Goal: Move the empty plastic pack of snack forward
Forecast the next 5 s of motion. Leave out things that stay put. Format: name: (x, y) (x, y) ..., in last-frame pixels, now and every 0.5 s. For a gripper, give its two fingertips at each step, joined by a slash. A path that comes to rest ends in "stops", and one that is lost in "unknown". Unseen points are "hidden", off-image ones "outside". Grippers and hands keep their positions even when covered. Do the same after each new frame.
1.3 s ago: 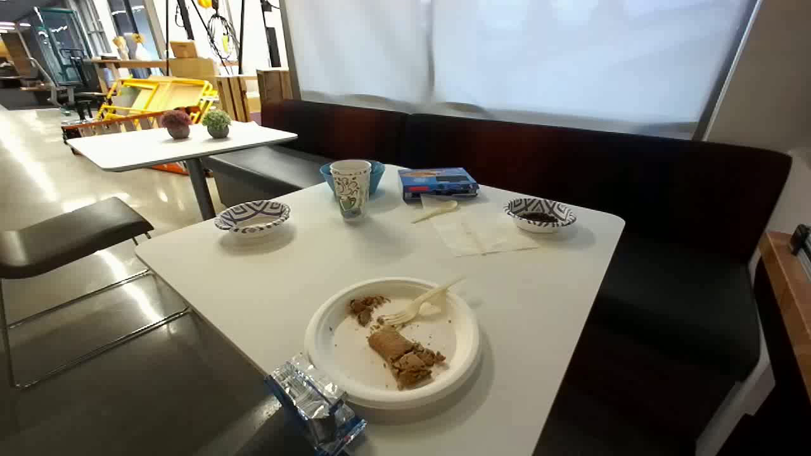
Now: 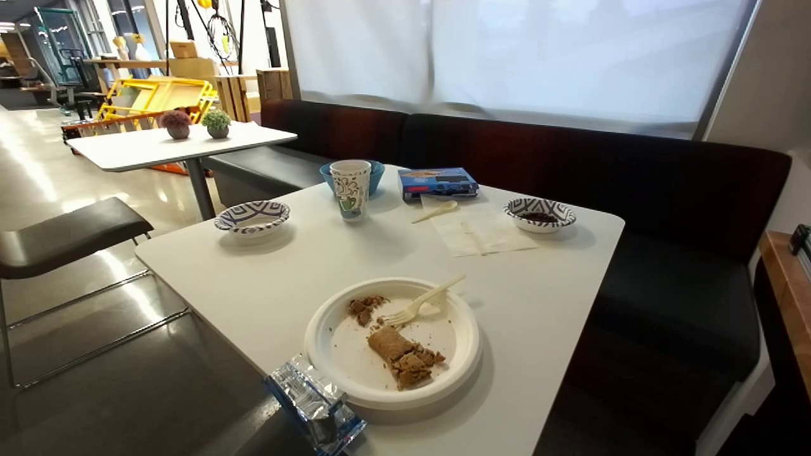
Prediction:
gripper: outside outside outside outside/(343, 13) (397, 164)/(272, 209) (360, 256)/(254, 305) (352, 270)/(248, 320) (329, 293)/(230, 345) (329, 332)/(248, 386) (327, 355)/(258, 411) (334, 363)/(286, 408)

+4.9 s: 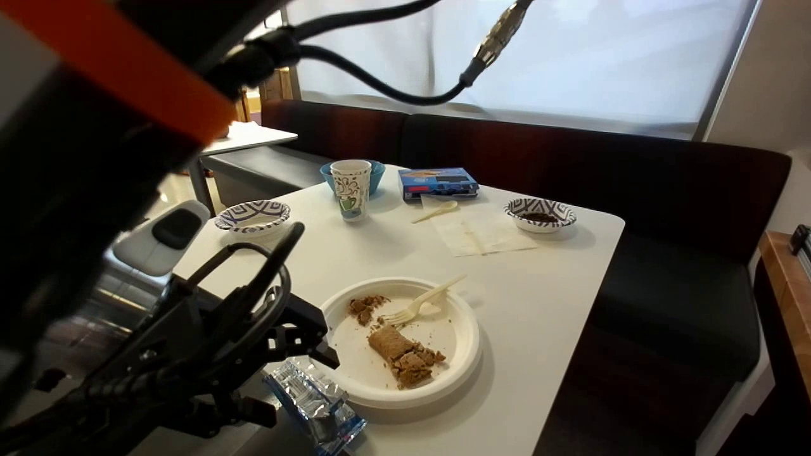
silver and blue snack wrapper: (314, 404) (312, 407) (278, 372) (284, 309) (301, 250) (301, 232) (299, 220) (284, 214) (269, 207) (264, 232) (260, 261)
gripper: (333, 358)/(275, 411) (318, 379)/(297, 400) (278, 358)/(277, 359) (274, 283)/(274, 283) (309, 241)/(308, 241) (316, 231)/(316, 231) (308, 219)/(308, 219) (320, 225)/(320, 224) (306, 210)/(290, 200) (301, 178)/(262, 167) (363, 184)/(321, 180)

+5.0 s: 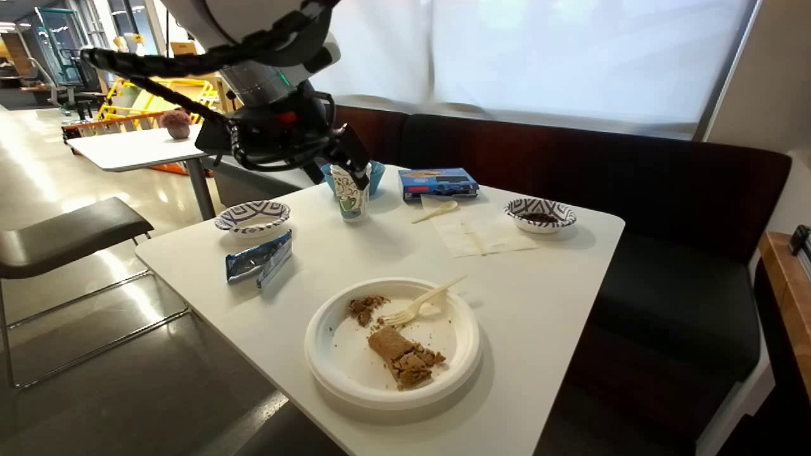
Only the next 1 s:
gripper: (363, 184)/(321, 180) (356, 183)/(288, 187) (418, 179)/(346, 186)

